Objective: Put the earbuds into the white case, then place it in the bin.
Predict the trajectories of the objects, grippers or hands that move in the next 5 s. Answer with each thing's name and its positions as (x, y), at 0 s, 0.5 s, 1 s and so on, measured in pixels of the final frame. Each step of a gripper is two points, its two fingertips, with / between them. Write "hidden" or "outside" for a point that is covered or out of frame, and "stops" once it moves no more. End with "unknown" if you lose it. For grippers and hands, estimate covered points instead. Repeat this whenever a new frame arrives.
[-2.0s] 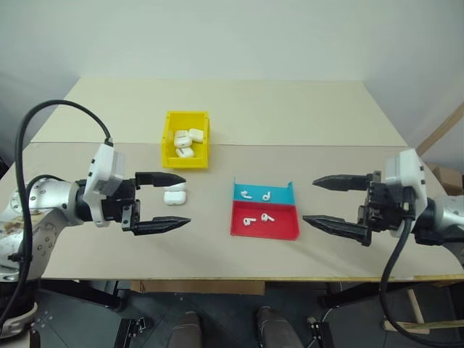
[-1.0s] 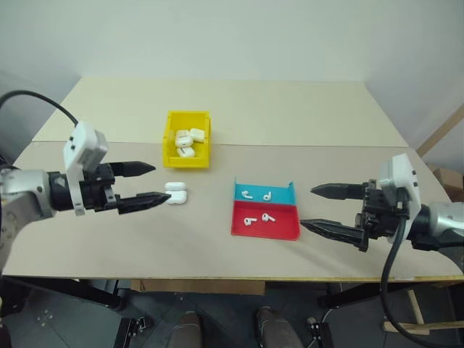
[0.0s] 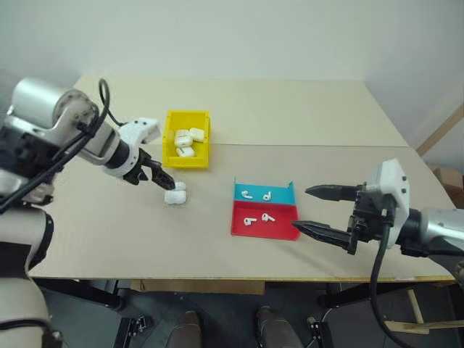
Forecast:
white earbud charging case: (175, 194) (175, 194) (175, 194) (175, 194) (175, 194) (175, 194) (175, 194) (177, 193) (179, 193) (180, 138) (190, 128)
left gripper: (148, 178)/(175, 188) (155, 184)/(185, 191) (155, 192)/(186, 195) (156, 197)/(188, 199) (159, 198)/(191, 200) (161, 197)/(193, 198) (161, 196)/(194, 198) (164, 196)/(193, 198) (168, 196)/(192, 197) (174, 144)/(194, 151) (189, 127)/(208, 142)
right gripper: (305, 191)/(291, 223) (308, 187)/(296, 220) (309, 187)/(297, 219) (310, 186)/(298, 219) (310, 186)/(297, 219) (310, 188)/(297, 221) (309, 189)/(297, 222) (309, 190)/(297, 223) (310, 191)/(298, 225) (307, 191)/(295, 225) (302, 181)/(289, 215)

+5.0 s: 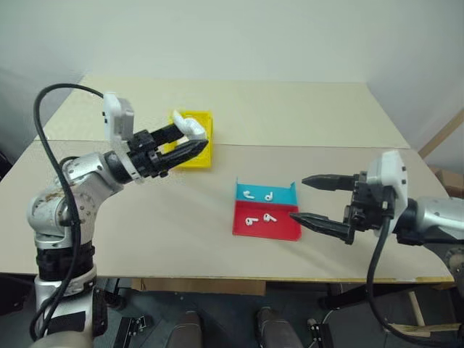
white earbud charging case: (190, 128) (188, 158) (186, 189) (185, 197) (189, 204) (190, 206) (188, 207) (184, 203) (191, 179) (204, 179) (215, 171)
white earbud: (268, 217) (268, 217) (268, 217) (268, 217) (268, 217) (268, 217) hidden (263, 202) (252, 143) (218, 154) (220, 153)
left gripper: (189, 127)/(208, 142) (197, 155)/(203, 181) (205, 181)/(199, 216) (205, 188)/(197, 225) (209, 195)/(201, 232) (210, 196)/(202, 234) (208, 199)/(201, 236) (203, 194)/(196, 231) (210, 174)/(202, 207) (219, 172)/(215, 205) (225, 165)/(227, 196)
right gripper: (302, 181)/(289, 215) (289, 189)/(280, 218) (276, 201)/(272, 225) (266, 209)/(263, 225) (267, 213)/(264, 223) (265, 214)/(263, 223) (264, 217)/(262, 221) (262, 201)/(261, 205) (248, 138)/(245, 144) (214, 148)/(210, 156) (216, 146)/(212, 155)

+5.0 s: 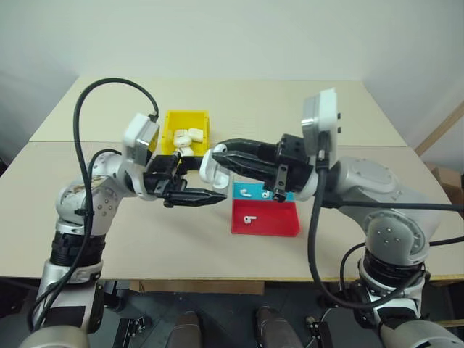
white earbud charging case: (215, 171) (217, 172) (216, 172) (218, 173) (216, 169) (207, 165) (202, 162) (201, 158) (199, 159) stops
white earbud: (220, 153) (225, 154) (220, 157) (225, 166) (224, 163) (215, 159) (209, 154) (208, 150) (207, 151) (204, 152) (203, 153)
left gripper: (225, 165)/(227, 196) (227, 166)/(228, 196) (227, 166)/(228, 196) (228, 167)/(228, 199) (226, 164)/(227, 194) (218, 160)/(221, 191) (212, 156)/(217, 186) (210, 152)/(216, 181) (209, 154)/(215, 183) (206, 155)/(213, 184) (205, 155)/(212, 185)
right gripper: (216, 146)/(212, 155) (223, 145)/(218, 155) (218, 151)/(213, 161) (231, 134)/(215, 170) (247, 136)/(235, 173) (258, 147)/(254, 172) (244, 171)/(242, 181) (241, 180)/(239, 190) (239, 185)/(238, 194) (238, 190)/(236, 196) (238, 191)/(236, 195)

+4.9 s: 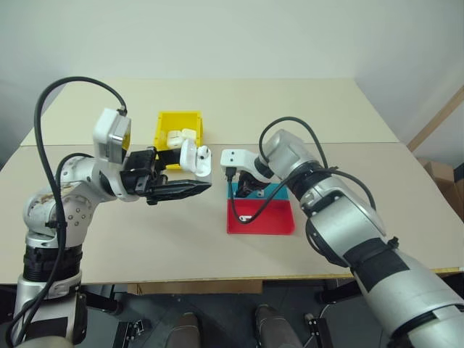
white earbud charging case: (196, 160) (195, 159) (202, 157) (212, 152) (211, 152) (212, 154) (213, 154) (214, 153) stops
white earbud: (203, 153) (202, 152) (210, 149) (220, 146) (218, 145) hidden hidden hidden (220, 149) (222, 147) (224, 145)
white earbud: hidden hidden hidden (252, 130) (224, 143) (213, 149) (216, 150) (217, 152) (218, 153) (220, 155) (223, 156)
left gripper: (205, 155)/(212, 185) (204, 154)/(211, 184) (212, 152)/(217, 182) (221, 149)/(225, 178) (220, 148)/(225, 176) (221, 149)/(226, 178) (222, 149)/(226, 178) (223, 149)/(227, 177) (223, 149)/(228, 177) stops
right gripper: (237, 192)/(236, 196) (241, 189)/(239, 192) (255, 150)/(252, 154) (249, 126)/(245, 131) (221, 138)/(217, 146) (211, 144)/(206, 152) (214, 144)/(210, 153) (214, 144)/(206, 161) (214, 143)/(202, 169) (220, 144)/(207, 174) (230, 146)/(215, 178)

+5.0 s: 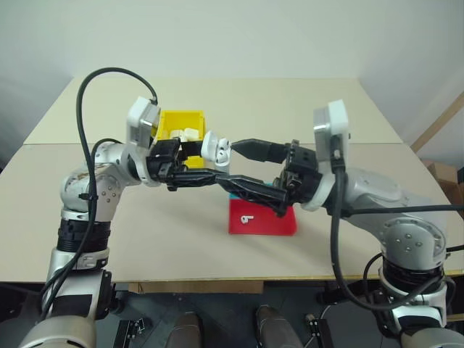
white earbud charging case: (217, 152) (223, 156) (234, 160) (239, 162) (243, 165) (239, 162) (232, 157) (215, 154) (200, 150) (195, 150) (196, 152)
white earbud: (224, 145) (230, 150) (241, 152) hidden hidden hidden hidden hidden hidden hidden hidden
white earbud: (223, 156) (228, 161) (239, 165) hidden hidden hidden hidden hidden hidden hidden hidden
left gripper: (225, 147)/(230, 175) (231, 152)/(235, 181) (243, 156)/(246, 185) (245, 157)/(248, 187) (247, 159)/(251, 189) (242, 155)/(246, 183) (235, 150)/(241, 179) (213, 146)/(225, 166) (189, 141)/(210, 148) (173, 124)/(199, 134) (171, 117)/(196, 137)
right gripper: (230, 146)/(215, 178) (251, 135)/(244, 149) (255, 122)/(253, 125) (246, 129)/(245, 133) (238, 136)/(237, 141) (253, 138)/(252, 142) (282, 137)/(280, 141) (295, 155)/(293, 158) (291, 159)/(289, 163) (287, 163)/(285, 166) (284, 164)/(281, 167)

